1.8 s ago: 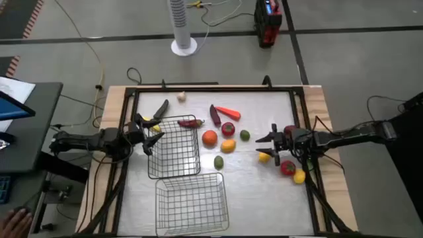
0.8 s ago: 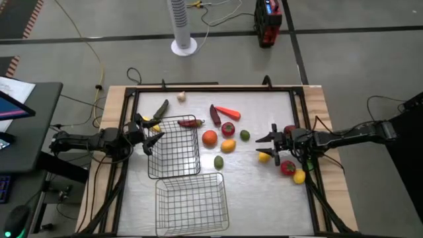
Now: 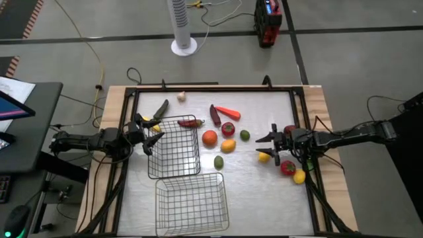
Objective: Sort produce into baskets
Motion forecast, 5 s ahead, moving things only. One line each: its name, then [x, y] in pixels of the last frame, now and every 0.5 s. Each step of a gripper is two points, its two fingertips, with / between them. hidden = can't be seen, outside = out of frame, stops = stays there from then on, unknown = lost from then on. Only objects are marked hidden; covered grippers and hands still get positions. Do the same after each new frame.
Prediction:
robot's left gripper: [162, 123]/[165, 133] [162, 123]/[165, 133] [162, 123]/[165, 133] [162, 123]/[165, 133] [162, 123]/[165, 133] [161, 122]/[163, 129] [158, 117]/[161, 122] [151, 107]/[156, 114] [161, 94]/[169, 102] [165, 87]/[172, 94] [172, 89]/[178, 94]
robot's right gripper: [256, 150]/[255, 141] [256, 150]/[255, 141] [256, 150]/[255, 141] [256, 150]/[255, 141] [256, 150]/[255, 141] [255, 148]/[255, 139] [255, 146]/[255, 139] [256, 135]/[257, 128] [254, 124]/[256, 117] [250, 131]/[251, 124] [249, 133]/[250, 126]

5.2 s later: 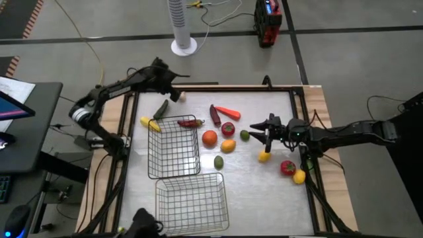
dark green cucumber: [161, 110] [161, 110] [161, 110] [161, 110] [161, 110] [160, 110] [159, 110] [162, 100] [176, 102] [173, 139] [178, 141]
robot's left gripper: [174, 89]/[180, 94] [174, 92]/[181, 97] [172, 90]/[178, 97] [152, 96]/[159, 101] [156, 109]/[163, 112] [157, 107]/[163, 112] [157, 109]/[161, 113] [162, 100]/[164, 102] [175, 105]/[175, 108] [167, 120]/[168, 129] [144, 107]/[149, 117]

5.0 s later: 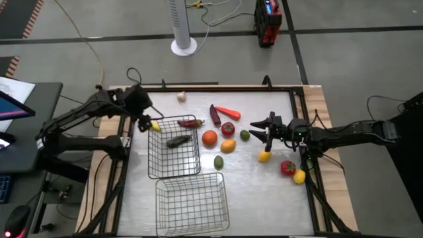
dark green cucumber: [178, 141] [181, 147] [182, 150] [182, 150] [184, 151] [186, 152] stops
yellow corn cob: [150, 124] [150, 124] [150, 124] [152, 124] [154, 125] [154, 126] [156, 122] [164, 108] [168, 114] [171, 125] [173, 135]
robot's left gripper: [144, 107]/[149, 117] [140, 114]/[140, 125] [143, 118]/[144, 128] [141, 119]/[144, 128] [145, 119]/[147, 128] [148, 119]/[148, 128] [149, 121]/[149, 126] [159, 105]/[160, 110] [164, 133]/[164, 140] [165, 136]/[165, 147] [168, 134]/[169, 145]
robot's right gripper: [249, 131]/[250, 123] [249, 131]/[250, 123] [249, 131]/[250, 124] [249, 131]/[250, 124] [249, 131]/[250, 124] [249, 132]/[250, 125] [249, 132]/[250, 125] [249, 132]/[250, 124] [241, 140]/[241, 132] [225, 160]/[224, 150] [223, 153]/[224, 144]

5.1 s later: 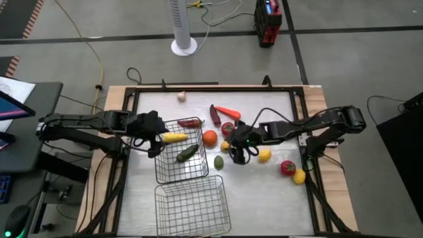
yellow corn cob: [174, 138] [174, 138] [174, 138] [174, 138] [174, 138] [174, 138] [174, 138] [174, 138] [175, 136] [175, 131] [176, 128]
yellow-orange mango: [228, 145] [228, 145] hidden [231, 141] [225, 159] [214, 188] [212, 194] [212, 194] [212, 193] [210, 190] [210, 189]
black wire basket: [180, 150] [180, 150] [180, 150] [180, 150] [180, 150] [180, 150] [180, 150] [180, 150] [180, 149] [179, 143] [178, 140]
silver wire basket: [192, 208] [192, 208] [192, 208] [192, 208] [192, 208] [192, 208] [192, 208] [192, 208] [192, 207] [187, 201] [186, 199]
robot's left gripper: [169, 132]/[170, 143] [173, 125]/[174, 136] [172, 124]/[174, 136] [172, 124]/[174, 136] [171, 117]/[174, 128] [176, 132]/[176, 143] [179, 157]/[177, 169] [182, 168]/[182, 181] [178, 171]/[177, 180] [176, 168]/[175, 174] [180, 163]/[178, 173]
robot's right gripper: [224, 149]/[225, 139] [230, 153]/[229, 140] [230, 154]/[228, 143] [229, 146]/[228, 138] [218, 170]/[214, 160] [206, 201]/[202, 190] [207, 186]/[205, 171] [231, 155]/[235, 142] [231, 155]/[235, 142] [231, 157]/[234, 144] [225, 161]/[229, 148]

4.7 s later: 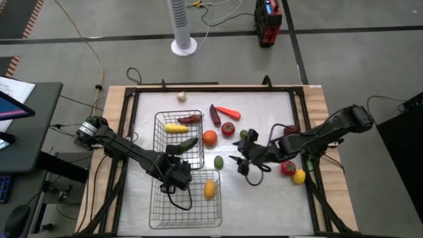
green oval fruit: [219, 162] [219, 162] [219, 162] [218, 163] [222, 161] [225, 160] [222, 161] [226, 160] [229, 160] [231, 160] [234, 160]
robot's left gripper: [178, 165]/[178, 171] [180, 161]/[179, 173] [179, 144]/[180, 157] [171, 136]/[173, 149] [170, 137]/[172, 151] [170, 138]/[172, 151] [170, 139]/[172, 152] [170, 139]/[172, 152] [170, 138]/[172, 151] [170, 137]/[172, 151] [174, 124]/[178, 137]
robot's right gripper: [229, 157]/[233, 144] [226, 162]/[230, 149] [219, 166]/[221, 153] [215, 168]/[216, 156] [221, 166]/[222, 154] [225, 161]/[229, 150] [218, 169]/[223, 157] [220, 165]/[226, 154] [226, 165]/[232, 154] [230, 166]/[235, 157] [230, 163]/[235, 154]

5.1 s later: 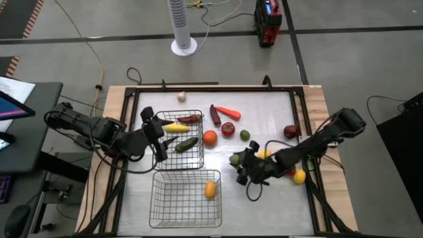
green oval fruit: [235, 160] [223, 174] [211, 188] [206, 209] stops
round green lime: [245, 136] [245, 136] [245, 136] [245, 136] [244, 135] [244, 135] [239, 136] [223, 151] [205, 173] [191, 184] [186, 188]
robot's left gripper: [174, 123]/[178, 136] [174, 116]/[179, 129] [181, 102]/[187, 114] [182, 102]/[187, 115] [182, 103]/[186, 115] [182, 102]/[186, 115] [182, 102]/[186, 115] [181, 101]/[186, 114] [179, 98]/[184, 110] [177, 99]/[182, 111] [178, 105]/[182, 118]
robot's right gripper: [229, 163]/[233, 153] [216, 176]/[217, 164] [207, 188]/[206, 172] [232, 147]/[239, 134] [239, 138]/[245, 128] [243, 139]/[248, 131] [238, 139]/[242, 132] [221, 157]/[223, 147] [204, 188]/[203, 177] [211, 182]/[210, 166] [260, 166]/[261, 153]

